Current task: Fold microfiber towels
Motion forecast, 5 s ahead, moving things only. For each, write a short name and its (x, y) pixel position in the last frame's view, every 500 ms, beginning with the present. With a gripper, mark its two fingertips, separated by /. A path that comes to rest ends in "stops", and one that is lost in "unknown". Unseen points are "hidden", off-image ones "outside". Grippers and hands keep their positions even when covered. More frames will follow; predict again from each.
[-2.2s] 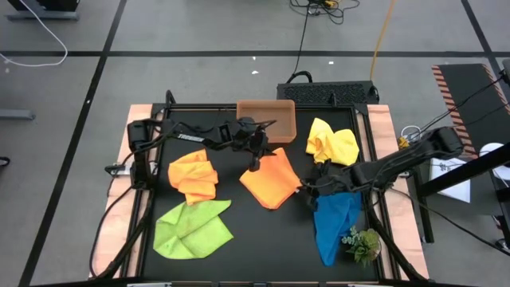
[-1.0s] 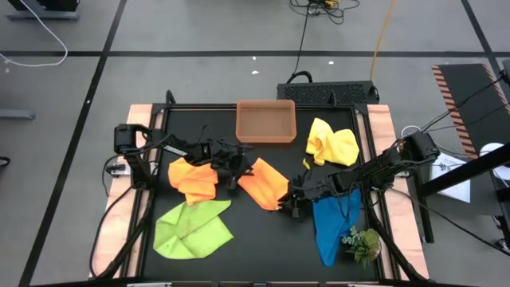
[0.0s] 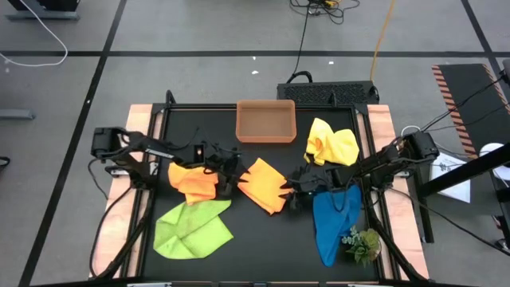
left gripper: (248, 183)/(251, 174) (252, 177)/(255, 169) (256, 172)/(260, 163) (261, 168)/(264, 161) (265, 167)/(269, 162) (265, 168)/(268, 162) (263, 169)/(265, 163) (258, 170)/(261, 164) (254, 171)/(257, 167) stops
right gripper: (278, 197)/(280, 187) (279, 193)/(281, 184) (280, 190)/(282, 181) (282, 190)/(284, 181) (284, 195)/(286, 187) (284, 195)/(286, 187) (284, 195)/(286, 187) (286, 193)/(288, 185) (287, 193)/(288, 185) (292, 190)/(293, 182) (297, 187)/(298, 179)

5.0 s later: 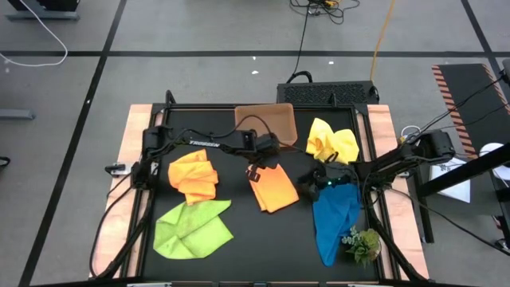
folded orange towel: (273, 187) (274, 183) (275, 179) (276, 159) (273, 149) (269, 142) (265, 135) (266, 130) (268, 129) (268, 127) (268, 123)
left gripper: (253, 172)/(257, 169) (254, 169)/(257, 166) (255, 166)/(257, 164) (254, 155)/(255, 153) (251, 145)/(252, 142) (248, 135)/(249, 133) (245, 125)/(246, 123) (245, 125)/(246, 121) (244, 135)/(245, 123) (252, 154)/(251, 142) (242, 143)/(244, 133)
right gripper: (297, 187)/(298, 179) (294, 187)/(295, 181) (291, 187)/(292, 184) (291, 164)/(292, 162) (289, 149)/(290, 147) (286, 137)/(286, 135) (283, 126)/(283, 124) (287, 125)/(286, 120) (291, 133)/(287, 120) (287, 142)/(289, 132) (289, 146)/(293, 136)

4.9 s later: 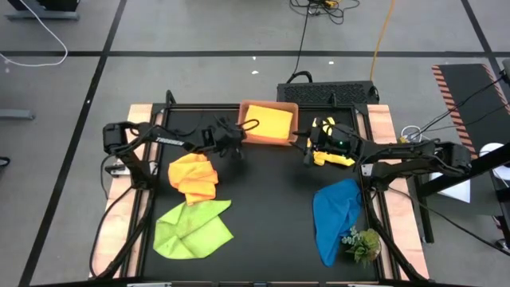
left gripper: (244, 144)/(245, 134) (237, 139)/(238, 128) (236, 154)/(236, 146) (235, 156)/(233, 149) (235, 158)/(234, 152) (236, 161)/(234, 155) (231, 177)/(233, 169) (218, 186)/(221, 180) (211, 194)/(215, 188) (196, 211)/(200, 206) (177, 230)/(182, 226)
right gripper: (289, 143)/(292, 133) (290, 158)/(293, 147) (286, 175)/(285, 164) (279, 184)/(278, 173) (281, 183)/(281, 172) (284, 181)/(285, 171) (287, 179)/(288, 169) (293, 197)/(293, 187) (297, 209)/(297, 200) stops

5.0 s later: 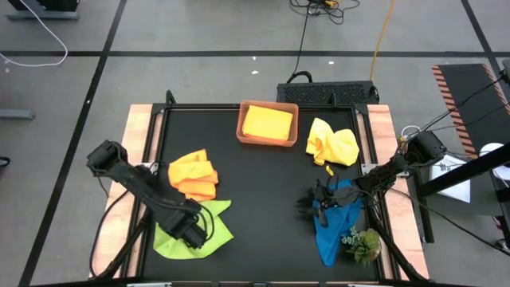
green towel: (192, 230) (192, 230) (192, 230) (198, 230) (204, 230) (218, 231) (229, 232) (230, 232) (238, 234) (251, 238) (265, 242)
left gripper: (177, 230)/(182, 226) (170, 235)/(175, 232) (171, 242)/(174, 241) (181, 243)/(183, 241) (190, 243)/(192, 241) (210, 246)/(212, 244) (222, 249)/(225, 247) (223, 250)/(225, 248) (219, 248)/(223, 245) (213, 245)/(220, 240) (207, 242)/(218, 235)
right gripper: (297, 210)/(296, 202) (297, 210)/(296, 202) (296, 208)/(296, 199) (291, 212)/(290, 202) (286, 216)/(284, 205) (278, 221)/(274, 210) (265, 223)/(262, 212) (261, 217)/(258, 210) (269, 218)/(267, 214) (283, 225)/(282, 222) (296, 233)/(296, 230)

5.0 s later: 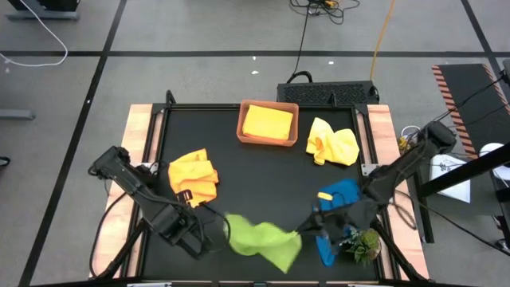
green towel: (265, 242) (300, 242) (302, 241) (303, 240) (304, 239) (304, 239) (303, 240) (298, 236) (295, 230) (300, 232) (300, 232)
left gripper: (207, 242)/(218, 235) (221, 234)/(228, 224) (251, 215)/(254, 206) (275, 206)/(276, 197) (288, 212)/(290, 203) (290, 218)/(296, 210) (291, 227)/(298, 219) (290, 231)/(298, 223) (286, 226)/(294, 219) (279, 223)/(286, 220) (279, 220)/(284, 215)
right gripper: (296, 233)/(296, 230) (304, 226)/(303, 223) (310, 226)/(309, 224) (317, 227)/(316, 224) (325, 227)/(324, 225) (323, 227)/(322, 225) (312, 228)/(310, 226) (310, 224)/(308, 222) (312, 217)/(311, 214) stops

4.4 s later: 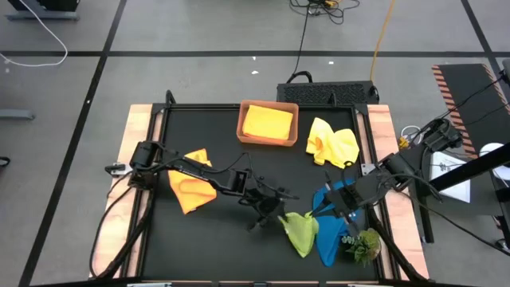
green towel: (300, 232) (300, 232) (300, 233) (299, 233) (298, 232) (297, 232) (287, 228) (274, 232) (264, 231) (267, 214) (271, 197)
left gripper: (279, 224)/(287, 221) (279, 221)/(285, 216) (278, 218)/(282, 212) (278, 218)/(281, 212) (279, 220)/(281, 216) (280, 221)/(281, 219) (262, 215)/(263, 214) (239, 206)/(240, 205) (222, 197)/(223, 195) (228, 186)/(229, 184) (234, 175)/(235, 173)
right gripper: (312, 216)/(311, 214) (312, 216)/(311, 214) (312, 216)/(311, 214) (312, 216)/(311, 214) (312, 216)/(311, 214) (312, 216)/(311, 214) (310, 214)/(310, 212) (308, 211)/(308, 209) (305, 206)/(305, 204) (301, 189)/(301, 188) (297, 173)/(297, 172)

